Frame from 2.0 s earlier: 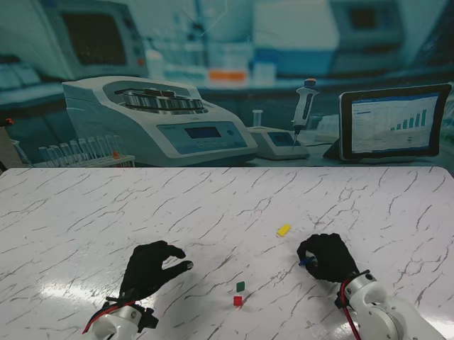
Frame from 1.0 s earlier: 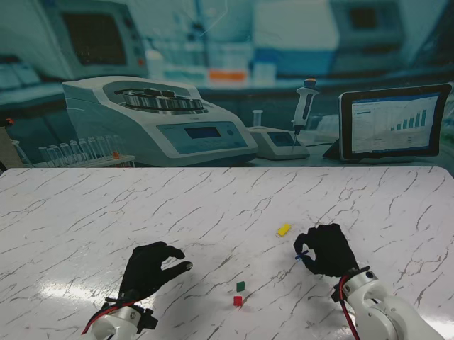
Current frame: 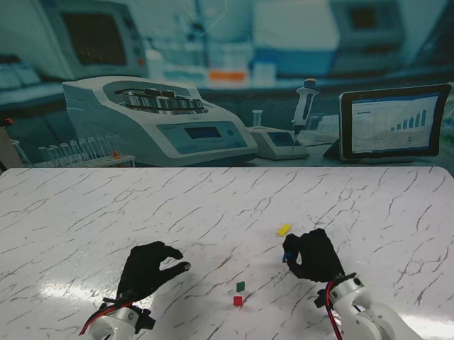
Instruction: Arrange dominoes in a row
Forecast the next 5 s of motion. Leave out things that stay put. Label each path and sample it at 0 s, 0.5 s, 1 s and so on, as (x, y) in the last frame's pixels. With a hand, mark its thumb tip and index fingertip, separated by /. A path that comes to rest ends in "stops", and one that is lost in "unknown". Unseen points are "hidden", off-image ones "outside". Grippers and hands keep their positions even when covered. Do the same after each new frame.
blue domino: (287, 257) (266, 256) (248, 261) (243, 265) (242, 268) stops
right hand: (289, 261)/(287, 251) (269, 260)/(265, 250) (251, 264)/(247, 254) (245, 268)/(242, 259) (245, 271)/(241, 262) (245, 273)/(240, 263) (246, 273)/(240, 261) (254, 272)/(246, 252) (272, 252)/(266, 231) (285, 241)/(277, 222) (289, 238)/(278, 222)

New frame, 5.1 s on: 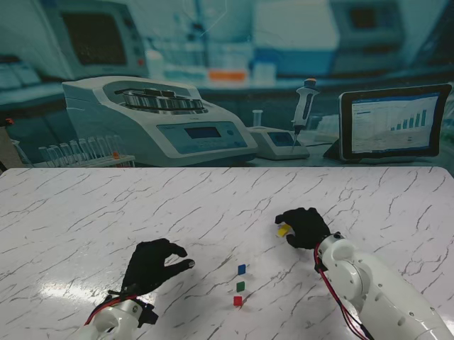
right hand: (289, 237)/(277, 222) (287, 236)/(277, 225) (287, 235)/(279, 227) (287, 236)/(280, 228) (287, 236)/(282, 229) (287, 236)/(283, 231) (287, 237)/(282, 232) (287, 237)/(280, 230) (286, 236)/(282, 230) (286, 238)/(282, 234) (285, 238)/(280, 234)

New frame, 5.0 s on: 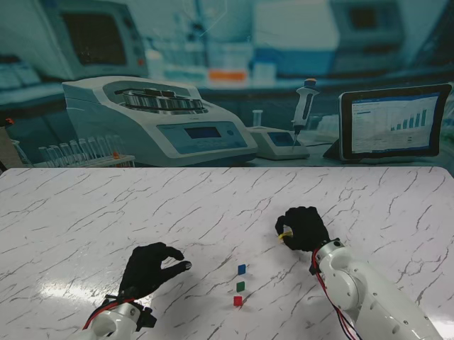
yellow domino: (284, 235) (283, 234) (279, 233) (269, 236) (252, 244) (243, 249) stops
right hand: (285, 238)/(280, 234) (284, 236)/(280, 231) (281, 234)/(277, 228) (270, 238)/(267, 229) (253, 246)/(251, 238) (245, 251)/(242, 242) (243, 251)/(241, 244) (243, 253)/(241, 244) (245, 255)/(241, 246) (245, 256)/(240, 245) (253, 253)/(247, 235)

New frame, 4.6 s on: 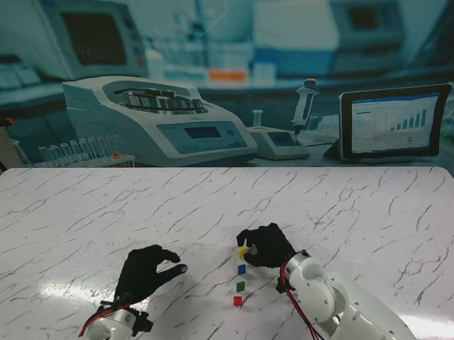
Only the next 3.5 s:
left hand: (186, 268)/(178, 261) (186, 268)/(178, 259) (185, 267)/(177, 253) (184, 267)/(177, 244) (184, 267)/(177, 239) (185, 266)/(179, 238) stops
right hand: (245, 256)/(240, 244) (255, 252)/(248, 233) (272, 248)/(267, 220) (296, 252)/(296, 216) (314, 265)/(317, 225) (320, 278)/(323, 239) (322, 282)/(326, 243) (322, 284)/(326, 245)

